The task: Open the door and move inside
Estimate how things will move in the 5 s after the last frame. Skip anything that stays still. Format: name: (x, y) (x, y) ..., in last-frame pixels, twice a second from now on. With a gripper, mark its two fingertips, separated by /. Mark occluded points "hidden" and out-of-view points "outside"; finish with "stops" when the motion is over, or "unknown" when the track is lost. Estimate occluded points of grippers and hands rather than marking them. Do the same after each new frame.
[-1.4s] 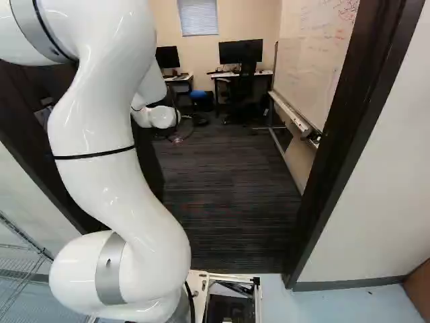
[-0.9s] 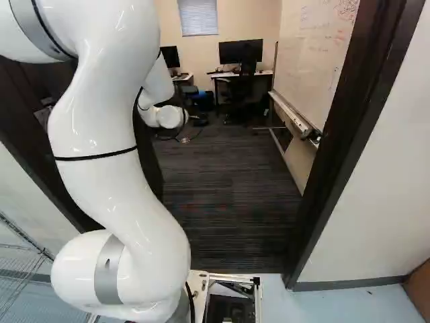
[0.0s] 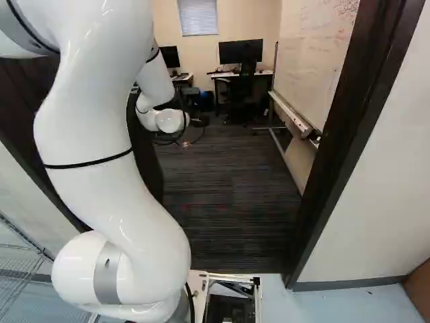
black robot gripper: (186, 106)/(208, 120) (187, 109)/(210, 124) (189, 116)/(214, 132) (190, 126)/(216, 143) (190, 134)/(217, 152) (190, 137)/(218, 156) stops

